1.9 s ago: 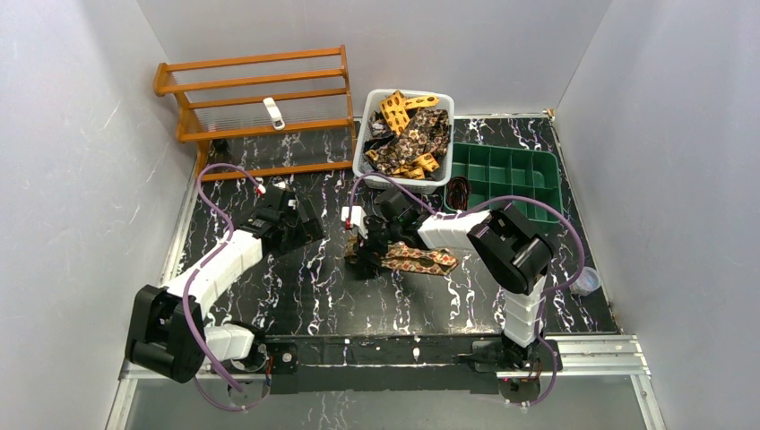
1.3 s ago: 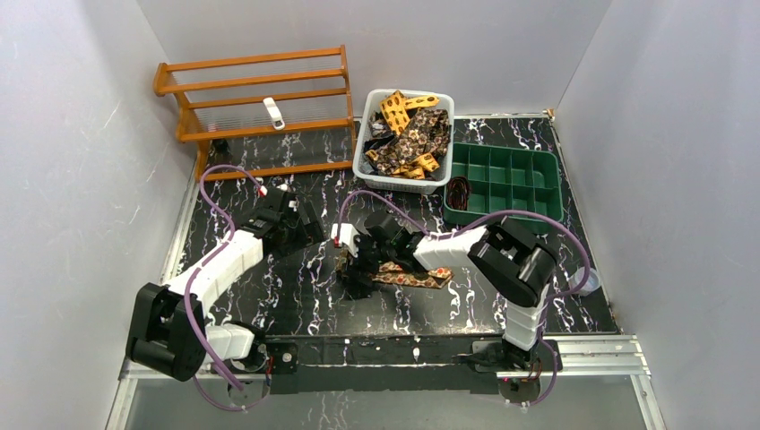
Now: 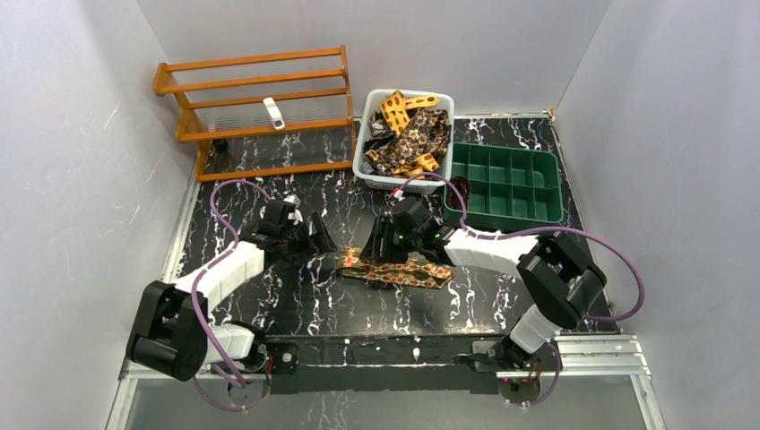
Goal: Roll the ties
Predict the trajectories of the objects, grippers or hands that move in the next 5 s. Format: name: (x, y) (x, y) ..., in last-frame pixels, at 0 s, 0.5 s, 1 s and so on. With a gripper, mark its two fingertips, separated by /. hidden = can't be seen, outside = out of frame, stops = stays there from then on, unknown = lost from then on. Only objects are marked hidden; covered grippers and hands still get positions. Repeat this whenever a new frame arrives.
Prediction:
orange floral patterned tie: (394, 270) (394, 270) (394, 270) (394, 270) (394, 270) (393, 267) (390, 264) (386, 261) (384, 260) stops
robot's left gripper: (312, 259)/(337, 248) (314, 262)/(339, 250) (329, 260)/(350, 250) (342, 264)/(356, 256) (350, 269)/(357, 263) (352, 267)/(356, 264) (347, 260)/(353, 258) (344, 250)/(350, 250) (338, 244)/(344, 245) (341, 242)/(347, 243) (345, 244)/(351, 246)
robot's right gripper: (361, 255)/(377, 259) (364, 257)/(378, 261) (371, 261)/(382, 265) (373, 263)/(382, 266) (374, 263)/(382, 266) (374, 265)/(383, 268) (383, 263)/(393, 264) (379, 265)/(391, 267) (394, 238)/(409, 243) (404, 239)/(420, 246) (405, 242)/(421, 250)

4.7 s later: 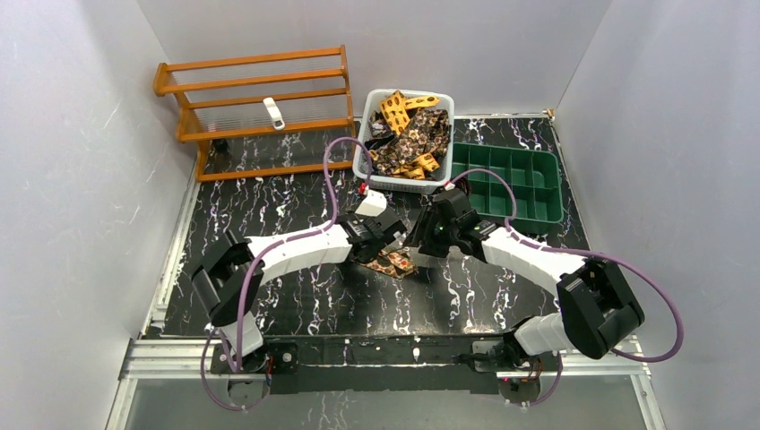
robot's left gripper: (345, 242)/(351, 244) (346, 244)/(352, 246) (351, 249)/(371, 257) (365, 238)/(393, 243) (324, 224)/(354, 219) (330, 242)/(355, 233) (338, 246)/(361, 237) (350, 248)/(369, 242) (359, 251)/(371, 248) (357, 252)/(364, 250) (353, 249)/(361, 247)
robot's right gripper: (405, 242)/(420, 250) (407, 247)/(423, 255) (410, 246)/(427, 256) (408, 242)/(425, 252) (380, 243)/(398, 253) (370, 246)/(381, 251) (376, 250)/(384, 254) (380, 255)/(387, 257) (381, 256)/(388, 259) (380, 254)/(389, 258) (392, 257)/(399, 259)

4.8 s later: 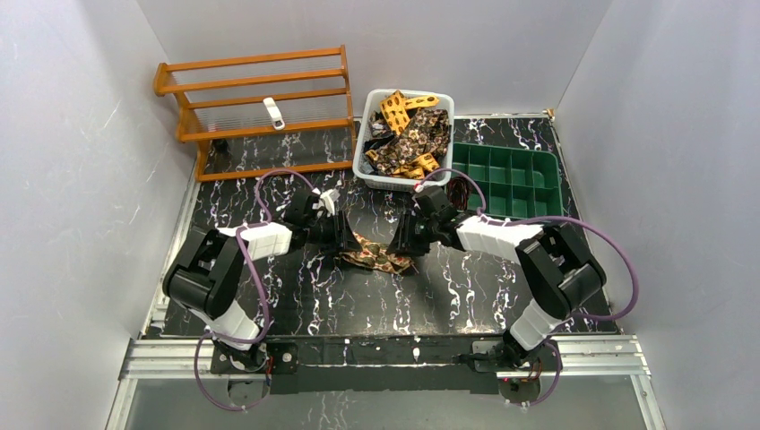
robot's left gripper: (354, 251)/(361, 249) (353, 248)/(361, 247) (350, 246)/(359, 247) (349, 240)/(358, 242) (350, 237)/(358, 239) (361, 240)/(369, 244) (373, 246)/(394, 254) (366, 225)/(397, 229) (346, 233)/(372, 231) (362, 246)/(380, 244) (369, 254)/(384, 253)
robot's right gripper: (388, 251)/(396, 253) (391, 260)/(398, 262) (386, 264)/(394, 267) (385, 262)/(393, 266) (403, 242)/(412, 246) (428, 241)/(437, 247) (428, 245)/(438, 252) (409, 244)/(425, 255) (390, 240)/(405, 250) (391, 253)/(400, 257) (393, 255)/(400, 258)

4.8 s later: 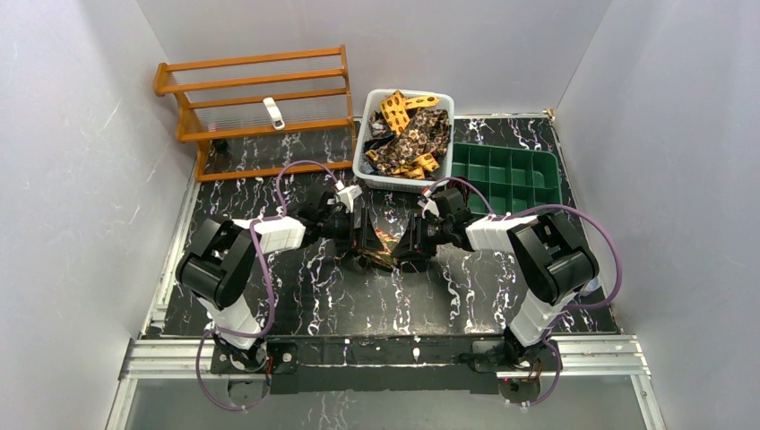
orange floral patterned tie: (379, 251) (380, 252) (381, 254) (381, 255) (382, 257) (383, 258) (384, 260) stops
robot's left gripper: (368, 250)/(384, 248) (371, 257)/(383, 256) (376, 259)/(382, 258) (378, 262)/(379, 262) (377, 267)/(383, 266) (376, 263)/(384, 264) (374, 264)/(382, 264) (352, 249)/(368, 247) (344, 263)/(348, 261) (361, 261)/(363, 260) (367, 253)/(369, 253)
robot's right gripper: (392, 254)/(399, 257) (393, 256)/(399, 259) (392, 258)/(398, 261) (389, 257)/(400, 262) (386, 246)/(405, 245) (383, 253)/(398, 246) (382, 258)/(391, 250) (382, 252)/(394, 246) (383, 243)/(393, 241) (377, 245)/(387, 244) (375, 253)/(385, 252)

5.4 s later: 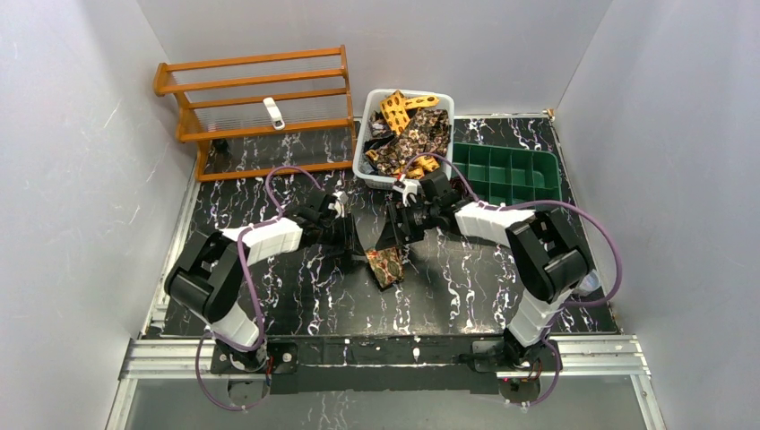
robot's left gripper: (354, 255)/(364, 253) (355, 237)/(373, 235) (367, 246)/(383, 247) (372, 254)/(384, 257) (372, 271)/(382, 274) (356, 252)/(372, 257) (373, 258)/(386, 264) (374, 270)/(381, 273) stops
robot's right gripper: (376, 247)/(391, 245) (387, 260)/(405, 259) (388, 266)/(403, 268) (389, 269)/(403, 268) (389, 268)/(402, 267) (389, 268)/(401, 267) (388, 268)/(401, 267) (388, 268)/(401, 266) (385, 267)/(402, 265) (382, 259)/(397, 249) (378, 267)/(386, 255)

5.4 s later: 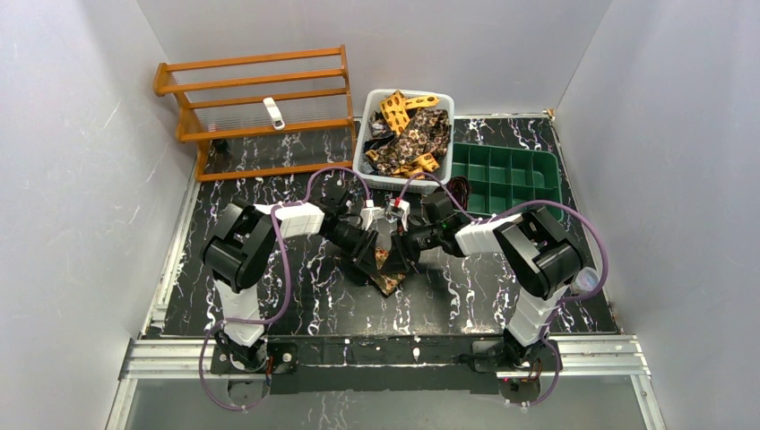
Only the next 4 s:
robot's left gripper: (375, 275)/(379, 276) (373, 269)/(384, 271) (348, 264)/(363, 263) (341, 268)/(360, 259) (352, 286)/(368, 274) (361, 284)/(374, 271) (352, 290)/(369, 275) (364, 292)/(375, 281) (367, 287)/(374, 281)
robot's right gripper: (380, 272)/(385, 262) (380, 274)/(384, 269) (380, 278)/(385, 271) (378, 278)/(385, 270) (378, 277)/(386, 272) (380, 281)/(388, 280) stops

